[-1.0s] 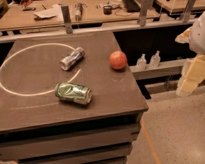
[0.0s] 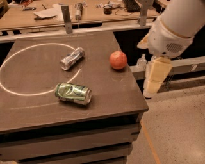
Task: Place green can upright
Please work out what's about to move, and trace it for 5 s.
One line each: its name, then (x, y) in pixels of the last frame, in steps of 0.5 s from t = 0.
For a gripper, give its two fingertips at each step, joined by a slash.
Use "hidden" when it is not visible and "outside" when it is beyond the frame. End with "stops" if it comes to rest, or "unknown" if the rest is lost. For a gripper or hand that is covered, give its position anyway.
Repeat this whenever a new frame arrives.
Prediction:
green can: (73, 94) (73, 94) (73, 94) (73, 94) (73, 94) (73, 94) (73, 94) (74, 92) (77, 87) (89, 74) (95, 70)
robot gripper: (148, 96)/(138, 46) (118, 99)/(107, 53) (98, 103)/(92, 58) (84, 106)/(82, 62) (74, 110)/(77, 65) (64, 113)/(72, 67) (57, 115)/(68, 71) (63, 107)/(68, 80) (67, 97)/(70, 78) (78, 81)/(84, 63) (83, 77)/(90, 59)

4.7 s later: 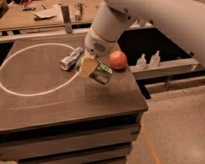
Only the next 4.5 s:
green can: (94, 70) (95, 70) (94, 70) (93, 70) (92, 70) (91, 73) (91, 76) (96, 79) (105, 82) (105, 82)
robot gripper: (82, 77)/(90, 59) (83, 77)/(90, 58) (83, 75)/(89, 57) (82, 74)/(86, 55) (81, 73)/(85, 54) (81, 75)/(84, 56) (82, 78)/(86, 59) (86, 82)/(90, 61) (92, 89)/(97, 62) (106, 101)/(112, 60)

